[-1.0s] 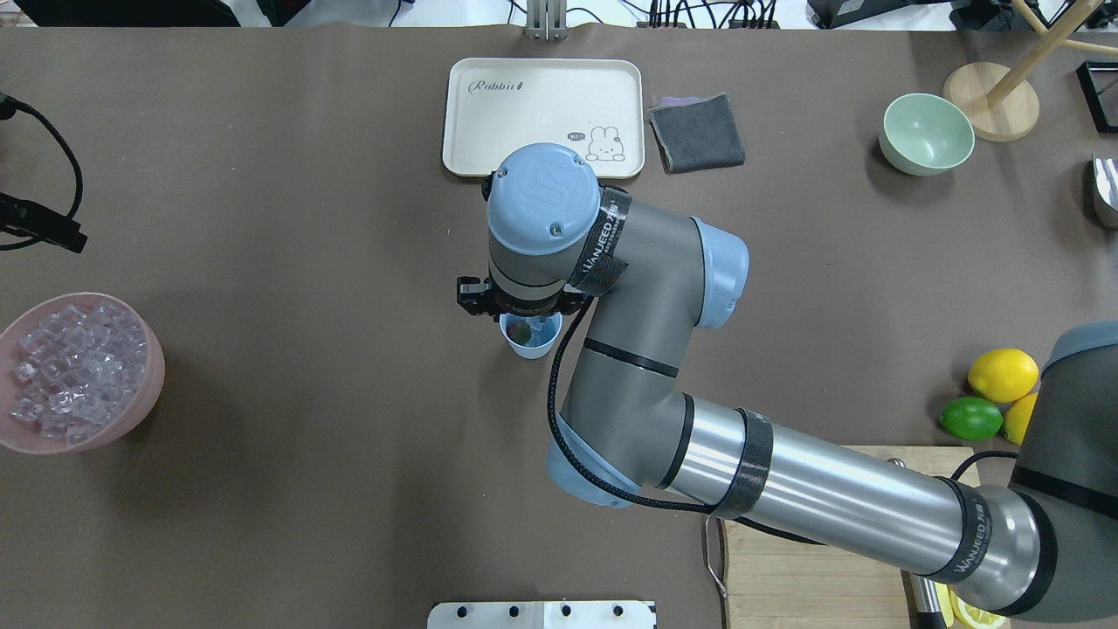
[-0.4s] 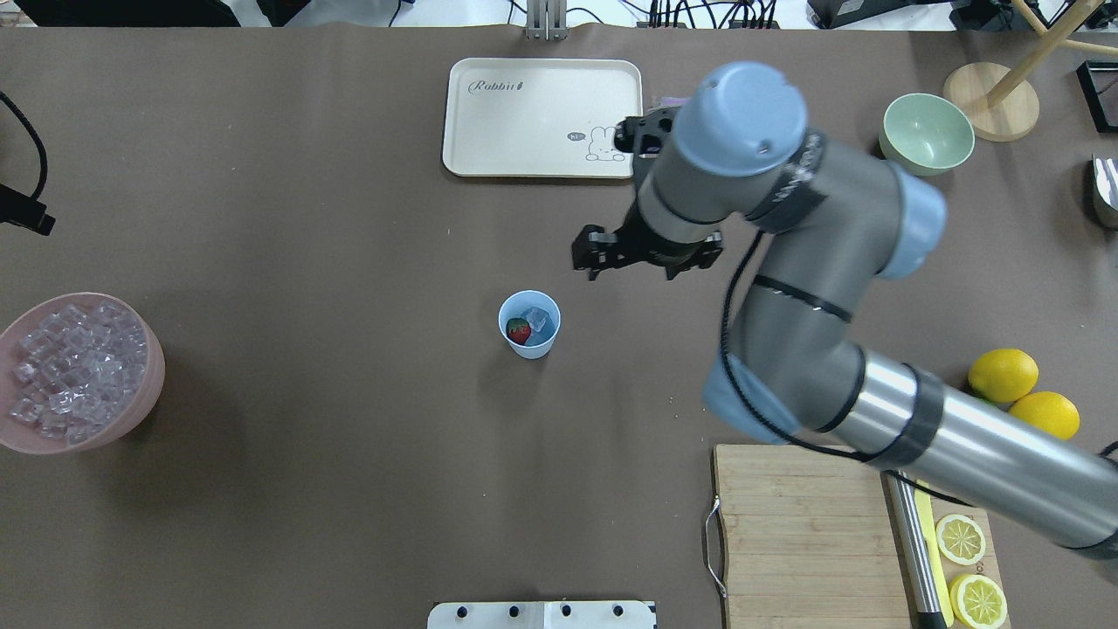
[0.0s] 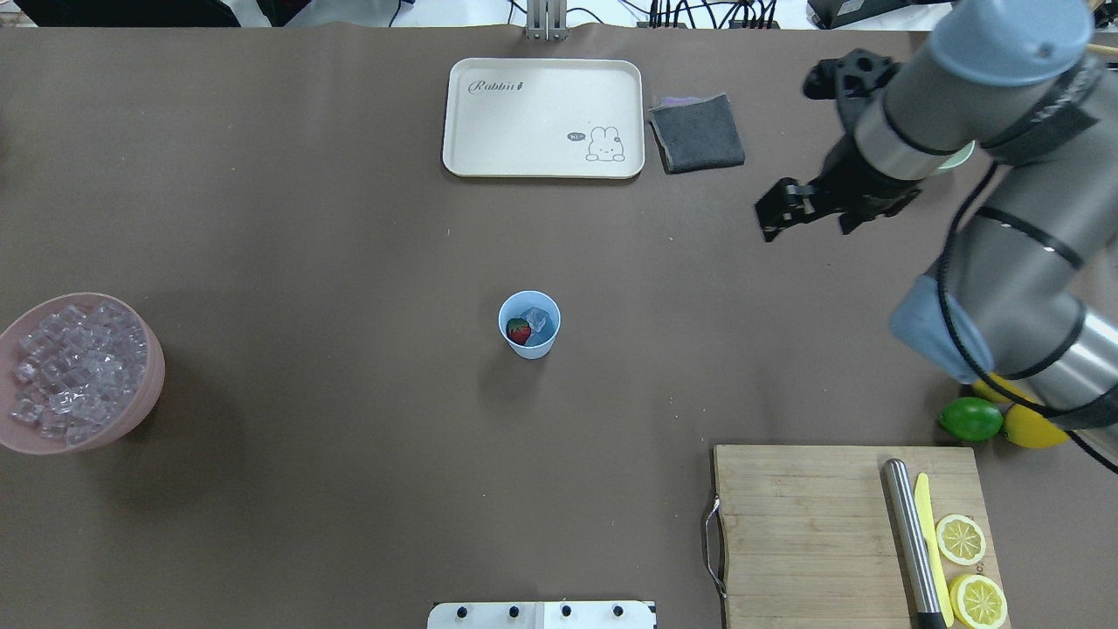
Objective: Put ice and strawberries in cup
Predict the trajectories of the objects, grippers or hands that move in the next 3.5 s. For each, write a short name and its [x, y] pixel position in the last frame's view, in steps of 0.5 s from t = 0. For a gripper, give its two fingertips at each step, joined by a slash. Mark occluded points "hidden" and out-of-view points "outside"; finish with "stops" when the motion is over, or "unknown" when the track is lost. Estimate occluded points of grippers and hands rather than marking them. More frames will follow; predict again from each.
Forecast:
robot's right gripper: [796, 225]/[868, 218] [1040, 249]/[1113, 228] outside outside outside stops

